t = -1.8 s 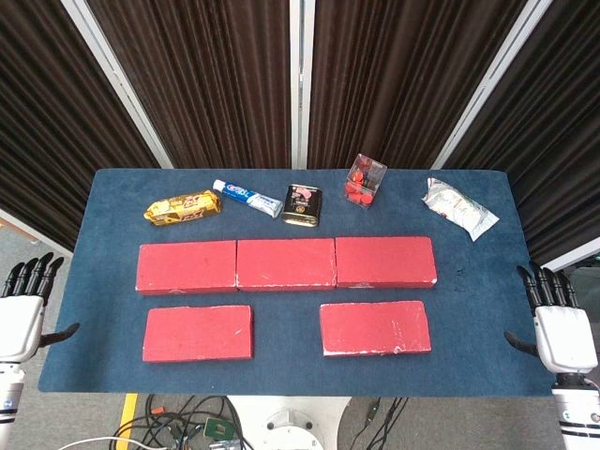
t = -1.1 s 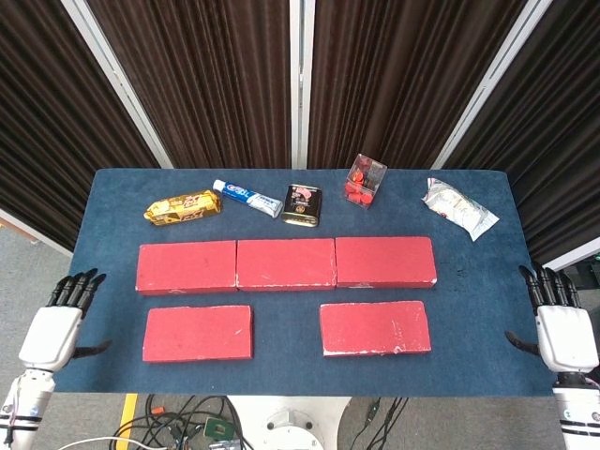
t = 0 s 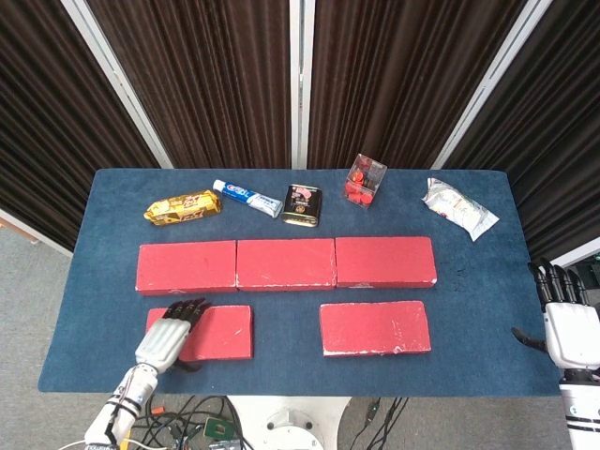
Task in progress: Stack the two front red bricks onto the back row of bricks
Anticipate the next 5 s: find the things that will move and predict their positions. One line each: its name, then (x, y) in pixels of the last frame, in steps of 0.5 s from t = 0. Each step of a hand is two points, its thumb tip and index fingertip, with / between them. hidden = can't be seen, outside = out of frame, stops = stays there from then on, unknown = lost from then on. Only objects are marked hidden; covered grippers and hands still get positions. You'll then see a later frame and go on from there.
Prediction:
red brick: (198, 334) (198, 334) (199, 335) (199, 334) (198, 311) (206, 271) (217, 259) (217, 258) (218, 258) stops
left robot hand: (200, 367)/(211, 304) (196, 367)/(210, 304) (198, 366)/(212, 305) (199, 365)/(212, 302) (198, 343)/(209, 277) (204, 302)/(215, 236) (219, 286)/(231, 226) (220, 283)/(231, 225) (221, 282)/(232, 225) stops

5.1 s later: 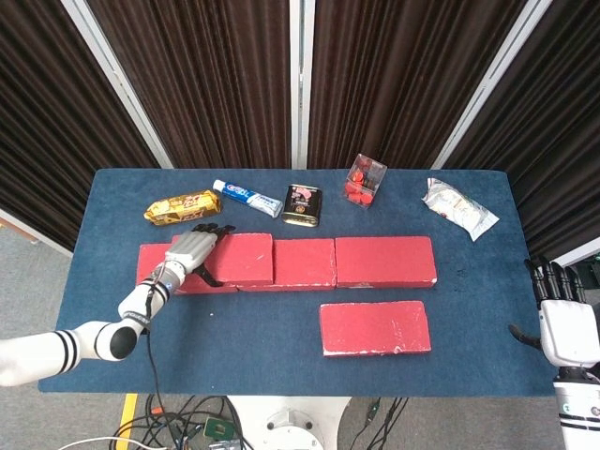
red brick: (375, 328) (375, 328) (375, 328) (375, 328) (375, 328) (375, 328) (375, 328) (374, 328) (373, 326) (375, 304) (357, 265)
left robot hand: (223, 284)/(235, 228) (223, 286)/(236, 231) (225, 285)/(239, 228) (189, 273)/(193, 207) (112, 307)/(102, 240) (111, 326)/(104, 259) (110, 333)/(103, 267) (110, 335)/(104, 269) stops
right robot hand: (509, 325)/(525, 260) (510, 326)/(525, 261) (510, 326)/(526, 261) (474, 332)/(476, 265) (421, 354)/(398, 290) (400, 359)/(375, 299) (386, 359)/(359, 300) (376, 357)/(350, 299) (372, 354)/(349, 295) (372, 333)/(351, 271) (357, 295)/(330, 234)

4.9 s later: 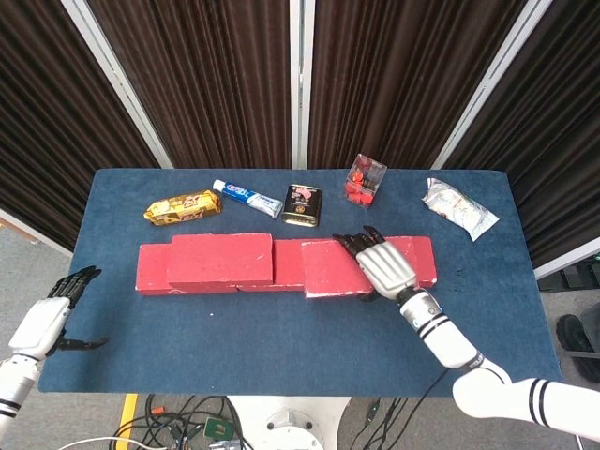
red brick: (360, 267) (344, 257) (334, 255) (332, 256) (330, 256) (327, 257) stops
right robot hand: (360, 297)/(333, 235) (343, 285)/(317, 228) (334, 282)/(309, 226) (330, 282)/(307, 226) (327, 283)/(306, 228) (325, 284)/(304, 229) (323, 283)/(303, 229) (321, 284)/(301, 229) (320, 284)/(300, 230) (321, 285)/(300, 229) (338, 291)/(311, 231)

